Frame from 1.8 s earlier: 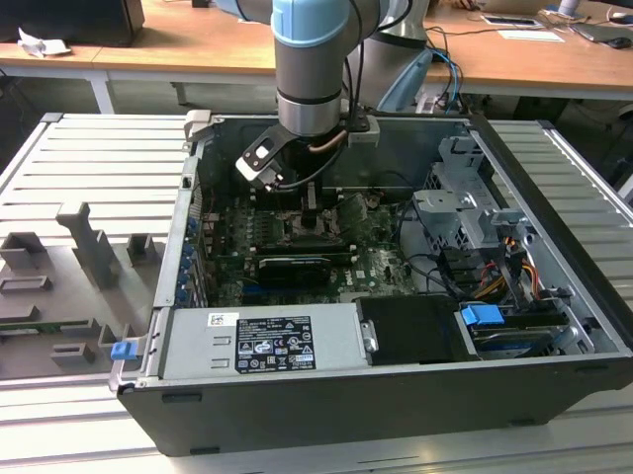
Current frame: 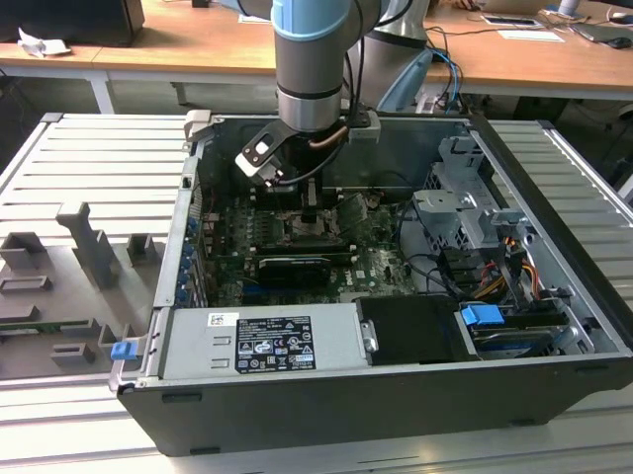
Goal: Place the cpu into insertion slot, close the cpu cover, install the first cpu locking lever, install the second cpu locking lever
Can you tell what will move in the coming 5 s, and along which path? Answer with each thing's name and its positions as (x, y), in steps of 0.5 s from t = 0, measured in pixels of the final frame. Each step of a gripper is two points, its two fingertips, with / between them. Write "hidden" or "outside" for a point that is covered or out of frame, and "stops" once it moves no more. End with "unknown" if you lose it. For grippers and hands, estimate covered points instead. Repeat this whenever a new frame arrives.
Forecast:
gripper: (310, 223)/(310, 222) (310, 222)/(310, 221) (310, 220)/(310, 220) (311, 219)/(311, 219) (311, 210)/(311, 209) (322, 198)/(322, 197) (329, 198)/(329, 197) (334, 198)/(334, 198) (337, 198)/(337, 198) (349, 200)/(348, 200) (357, 201)/(357, 200)

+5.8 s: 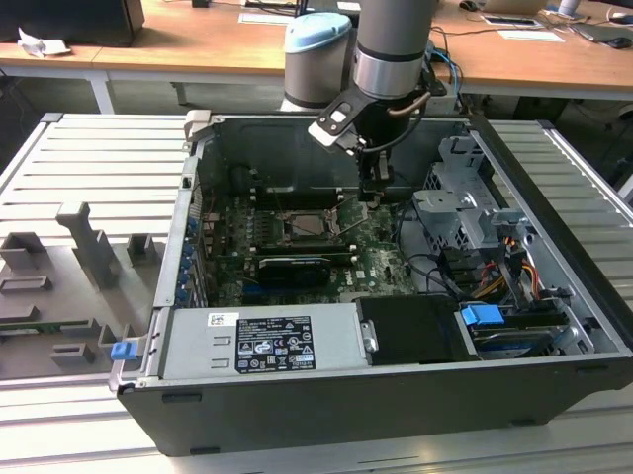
metal CPU socket cover: (350, 214) (350, 214) (350, 214) (350, 214) (350, 214) (349, 213) (345, 211) (338, 210) (330, 211) (323, 215) (315, 220)
gripper: (365, 201)/(365, 201) (371, 202)/(371, 202) (376, 203)/(376, 202) (378, 204)/(378, 203) (378, 206)/(378, 206) (371, 207)/(371, 206) (367, 207)/(366, 206) (358, 207)/(357, 207) (349, 207)/(349, 207) (337, 208)/(337, 207) (332, 209)/(332, 209)

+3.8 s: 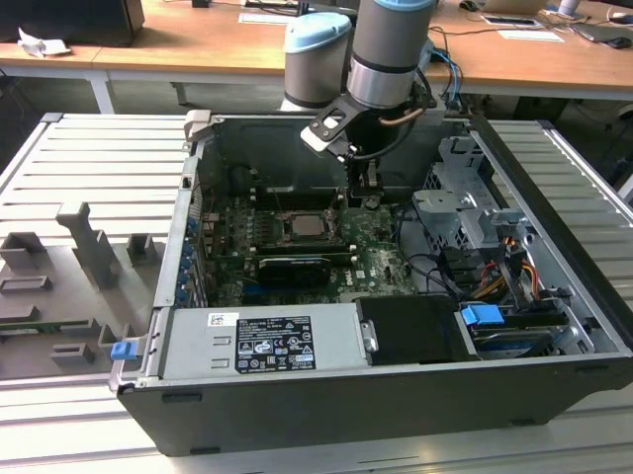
metal CPU socket cover: (333, 209) (326, 214) (318, 218) (311, 222) stops
gripper: (353, 207)/(353, 207) (344, 207)/(344, 207) (334, 208)/(334, 208) (328, 210)/(328, 210) (321, 210)/(321, 209) (313, 210)/(313, 210) (311, 210)/(311, 210) (311, 210)/(311, 210) (311, 209)/(311, 208) (311, 201)/(311, 200) (312, 191)/(312, 191)

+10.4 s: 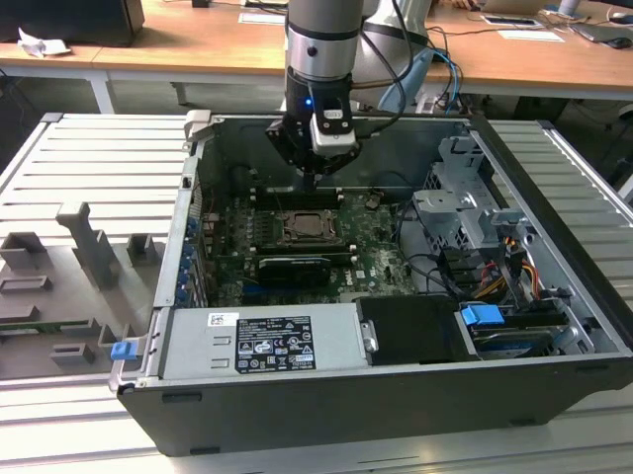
gripper: (310, 193)/(310, 193) (310, 193)/(309, 193) (310, 193)/(309, 193) (310, 194)/(309, 194) (310, 194)/(309, 194) (307, 194)/(307, 194) (294, 194)/(294, 194) (286, 195)/(286, 195) (269, 196)/(269, 196) (264, 195)/(263, 195) (263, 193)/(263, 193)

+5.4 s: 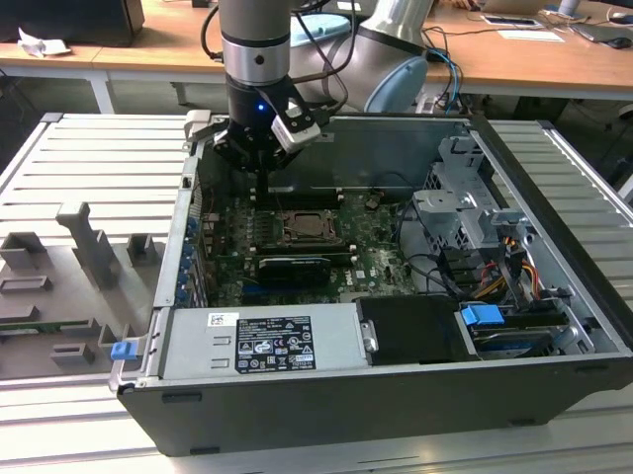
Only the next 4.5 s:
thin metal CPU locking lever: (278, 201) (278, 201) (278, 201) (278, 201) (279, 201) (283, 201) (292, 202) (301, 202) stops
gripper: (263, 192)/(263, 192) (263, 192)/(263, 192) (263, 192)/(263, 192) (263, 190)/(263, 190) (265, 189)/(264, 189) (275, 189)/(275, 189) (287, 190)/(287, 190) (295, 192)/(295, 192) stops

